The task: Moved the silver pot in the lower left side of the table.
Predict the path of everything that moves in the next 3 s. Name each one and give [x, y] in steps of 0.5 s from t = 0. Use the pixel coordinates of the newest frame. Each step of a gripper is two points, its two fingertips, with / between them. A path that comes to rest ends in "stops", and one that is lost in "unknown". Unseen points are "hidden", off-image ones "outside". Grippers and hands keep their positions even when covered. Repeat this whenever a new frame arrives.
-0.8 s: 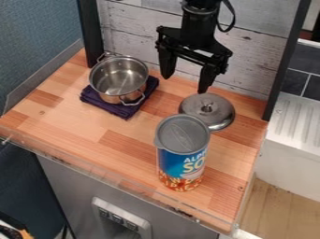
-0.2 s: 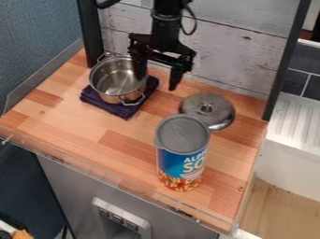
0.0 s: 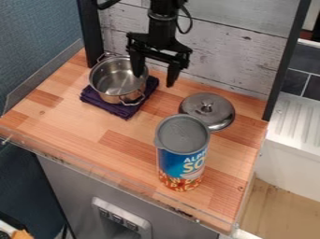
silver pot: [119, 80] [119, 80] [118, 71] [103, 65] [95, 108] [85, 129] [80, 131]
black robot gripper: [138, 77]/[169, 87] [137, 85]/[155, 89] [139, 79]/[148, 84] [128, 76]/[136, 80] [122, 117]/[130, 121] [113, 137]/[121, 141] [106, 139]/[116, 144]

